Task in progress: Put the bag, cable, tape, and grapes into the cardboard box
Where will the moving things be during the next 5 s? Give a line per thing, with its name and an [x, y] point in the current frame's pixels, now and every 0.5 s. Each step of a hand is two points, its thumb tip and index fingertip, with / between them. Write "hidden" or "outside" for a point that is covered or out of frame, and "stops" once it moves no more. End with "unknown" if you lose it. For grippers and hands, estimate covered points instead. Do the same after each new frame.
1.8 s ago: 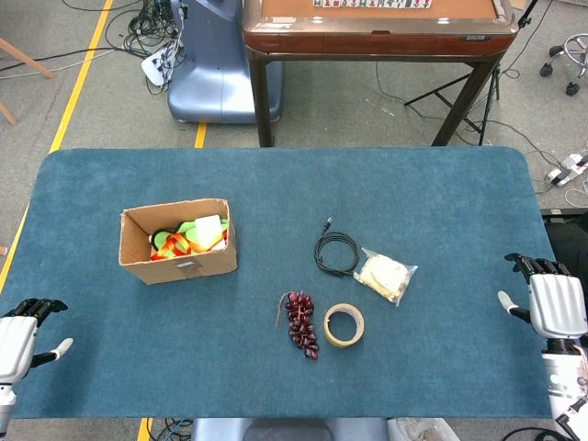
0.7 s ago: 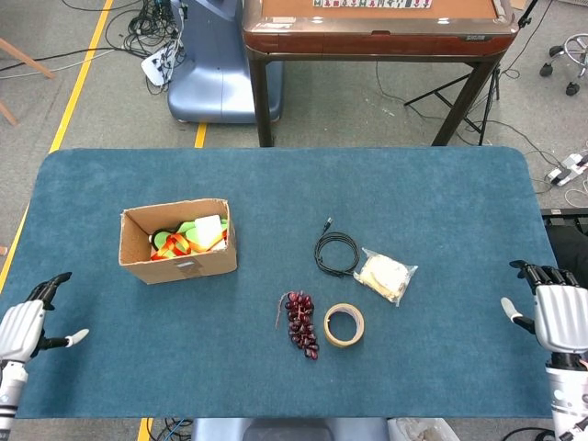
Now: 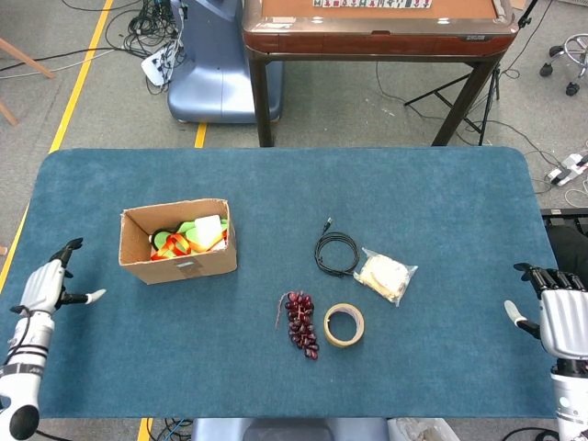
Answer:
open cardboard box: [178, 241] [197, 240] [218, 240] [250, 242] [261, 248] [269, 256] stops
left robot hand: [105, 290]/[83, 239] [141, 290]/[124, 237] [175, 291]/[163, 236] [201, 305]/[197, 248] [208, 326]/[212, 266] [220, 356]/[231, 292] [220, 372]/[237, 308] [168, 358]/[178, 298] [120, 367]/[127, 311] [94, 373]/[99, 316] [88, 375]/[91, 319]
right robot hand: [506, 301]/[514, 266] [507, 301]/[514, 266] [507, 301]/[514, 266] [506, 301]/[514, 266] [505, 301]/[512, 266] [504, 301]/[511, 266] [504, 300]/[511, 266] [500, 296]/[505, 262] [481, 287]/[487, 250] [437, 274]/[441, 231] [409, 279]/[403, 232]

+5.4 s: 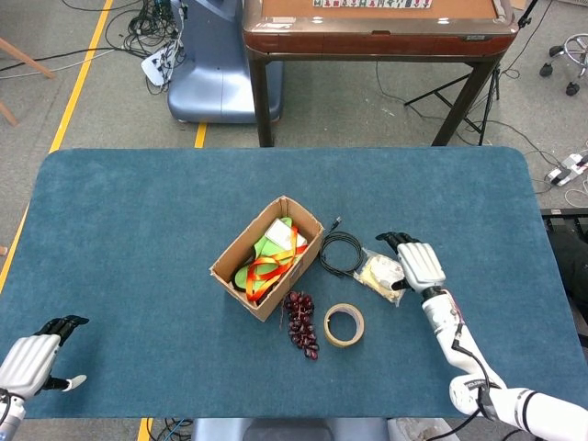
clear plastic bag with pale contents: [385, 277] [384, 277] [385, 277] [392, 279] [400, 278] [392, 262] [362, 243] [323, 230] [296, 226] [291, 233] [291, 238]
right robot hand: [391, 287]/[376, 238] [386, 289]/[369, 242] [385, 289]/[370, 243] [392, 288]/[378, 242] [400, 285]/[386, 239] [394, 274]/[378, 223] [366, 257]/[345, 202] [330, 244]/[307, 189] [303, 238]/[279, 186] [300, 243]/[271, 182] [325, 238]/[300, 178]

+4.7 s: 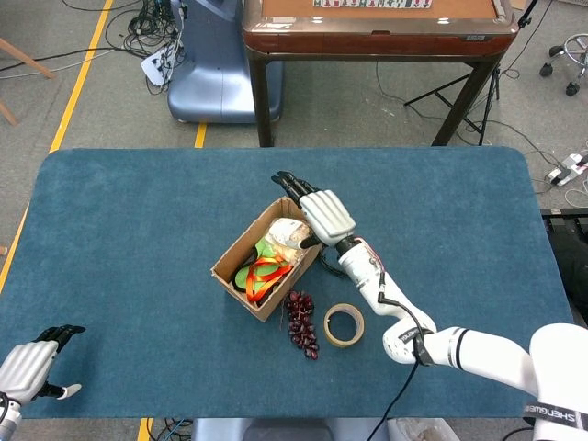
coiled black cable: [341, 252] [341, 252] [341, 252] [341, 252] [341, 252] [341, 252] [341, 252] [341, 252] [342, 252] [343, 247] [343, 239]
left robot hand: [81, 385]/[85, 329] [80, 385]/[85, 329] [79, 385]/[84, 329] [73, 388]/[76, 332] [68, 390]/[72, 337] [64, 385]/[68, 336] [61, 376]/[63, 328] [59, 376]/[60, 329] stops
right robot hand: [301, 245]/[271, 178] [341, 233]/[320, 178] [382, 242]/[371, 211] [385, 247]/[378, 230] [379, 253]/[371, 240] [373, 259]/[365, 246] [369, 262]/[361, 251] [365, 264]/[358, 255] [363, 264]/[357, 257] [362, 262]/[356, 254] [360, 254]/[353, 245]

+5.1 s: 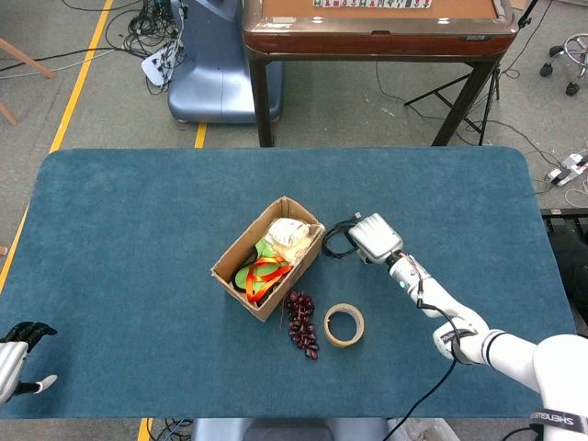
coiled black cable: [344, 237] [346, 222] [345, 209] [312, 219] [290, 234] stops
right robot hand: [359, 253]/[352, 243] [361, 238]/[352, 225] [361, 226]/[349, 208] [326, 232]/[313, 215] [300, 246]/[286, 228] [329, 281]/[303, 258] [349, 310]/[324, 284] [363, 329]/[338, 306] [369, 335]/[347, 314] [361, 331]/[343, 315] [352, 329]/[336, 315]

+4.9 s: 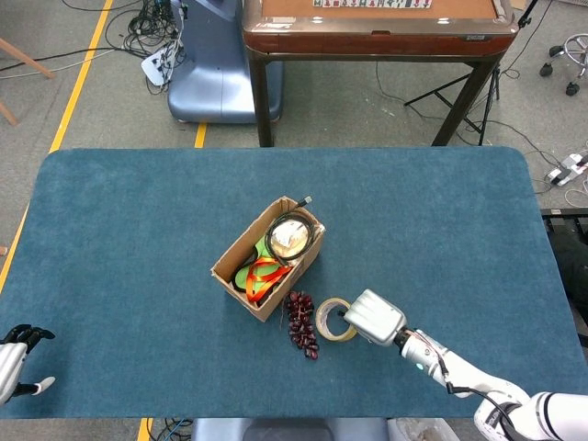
coiled black cable: [289, 235] [289, 235] [289, 235] [289, 235] [289, 235] [289, 234] [279, 239] [263, 257] [256, 266] stops
roll of yellowish tape: [336, 320] [320, 324] [298, 325] [277, 310] [273, 270] [273, 248] [266, 259] [255, 276] [251, 283] stops
right robot hand: [356, 328]/[339, 313] [339, 335]/[323, 322] [319, 340]/[303, 329] [301, 327]/[285, 315] [294, 283]/[279, 270] [295, 264]/[279, 246] [303, 276]/[278, 251] [311, 311]/[284, 289] [312, 326]/[287, 309] [309, 326]/[284, 312] [305, 325]/[280, 315]

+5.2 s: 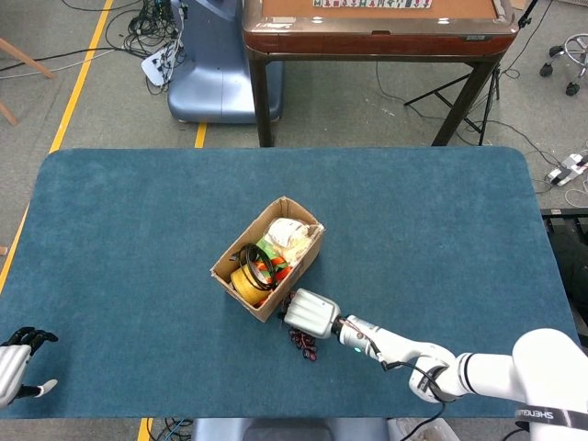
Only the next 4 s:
bunch of dark red grapes: [300, 325] [309, 323] [303, 322] [293, 314] [280, 278] [269, 259] [260, 258] stops
left robot hand: [57, 380]/[58, 339] [57, 380]/[58, 339] [57, 381]/[58, 340] [58, 382]/[60, 341] [59, 382]/[60, 341] [59, 382]/[60, 341] [62, 380]/[63, 338] [69, 374]/[71, 332] [82, 358]/[83, 315]
right robot hand: [304, 324]/[279, 315] [307, 322]/[288, 313] [303, 323]/[281, 313] [294, 317]/[268, 305] [283, 280]/[257, 263] [282, 258]/[250, 229] [319, 258]/[284, 217] [402, 259]/[383, 220] [474, 279]/[472, 245]

